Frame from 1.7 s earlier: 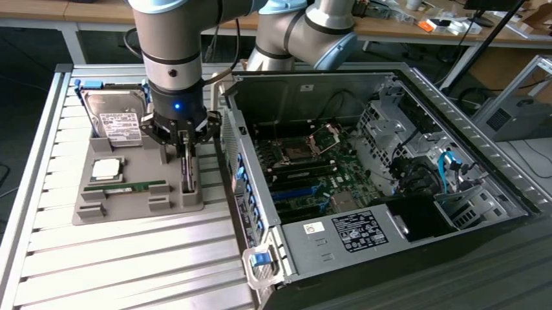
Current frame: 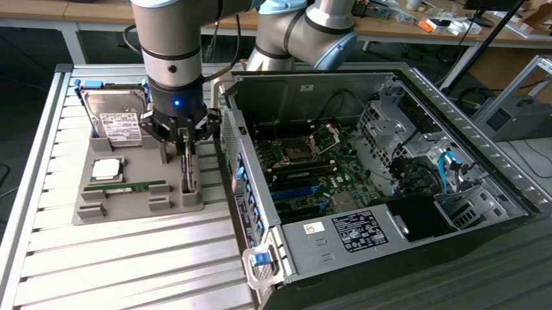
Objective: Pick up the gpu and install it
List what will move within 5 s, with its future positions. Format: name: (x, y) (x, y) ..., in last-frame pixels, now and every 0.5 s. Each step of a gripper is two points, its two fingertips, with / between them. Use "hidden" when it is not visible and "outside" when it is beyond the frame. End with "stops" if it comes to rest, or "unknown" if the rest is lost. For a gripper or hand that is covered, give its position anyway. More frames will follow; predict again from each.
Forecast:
graphics card: (186, 161) (186, 160) (186, 159) (186, 158) (185, 156) (185, 154) (185, 153) (185, 152) stops
gripper: (189, 151)/(178, 152) (189, 150)/(178, 151) (189, 149)/(178, 149) (189, 147)/(178, 148) (189, 146)/(178, 146) (189, 144)/(178, 144) (189, 142)/(177, 142) (189, 140)/(177, 140) stops

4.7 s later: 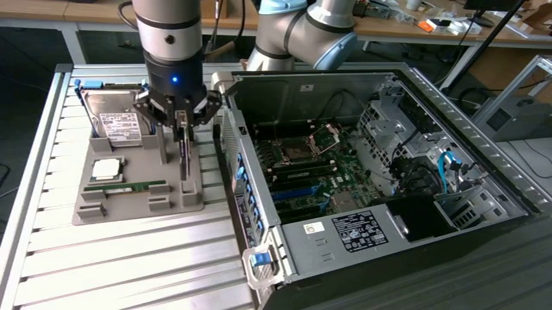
graphics card: (185, 149) (185, 148) (186, 152) (187, 158) stops
gripper: (189, 137)/(177, 137) (189, 136)/(177, 136) (188, 135)/(177, 135) (188, 134)/(177, 134) (188, 133)/(177, 134) (188, 133)/(177, 134) (188, 133)/(177, 134) (191, 133)/(174, 134) (193, 136)/(173, 137) (194, 145)/(174, 146) (196, 148)/(177, 149)

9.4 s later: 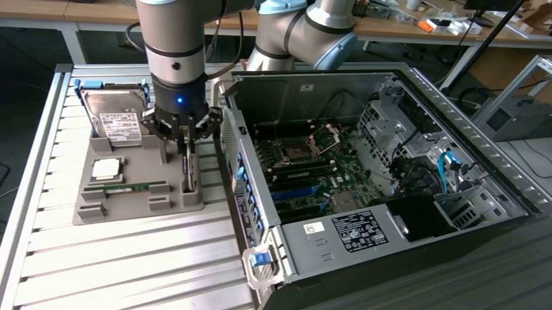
graphics card: (188, 161) (188, 159) (188, 158) (187, 156) (187, 154) (187, 153) (187, 152) (187, 150) (187, 148) stops
gripper: (191, 149)/(181, 150) (191, 147)/(181, 148) (190, 145)/(181, 145) (190, 143)/(181, 143) (190, 141)/(181, 141) (190, 139)/(180, 139) (190, 136)/(180, 137) (190, 135)/(180, 135) (190, 132)/(180, 133) stops

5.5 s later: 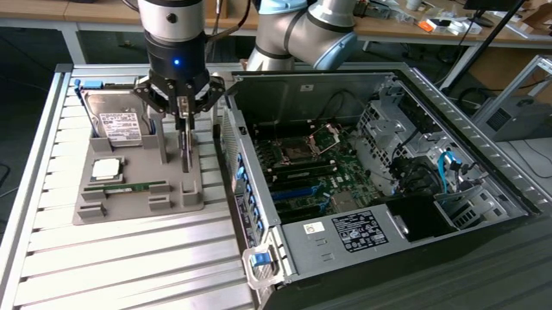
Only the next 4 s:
graphics card: (186, 141) (186, 139) (186, 138) (186, 136) (186, 135) (185, 133) (185, 131) (185, 130) (185, 123)
gripper: (189, 125)/(179, 126) (189, 123)/(179, 123) (189, 121)/(179, 121) (189, 119)/(179, 119) (189, 117)/(179, 117) (189, 114)/(178, 115) (189, 113)/(178, 113) (189, 111)/(178, 111) (188, 105)/(178, 105)

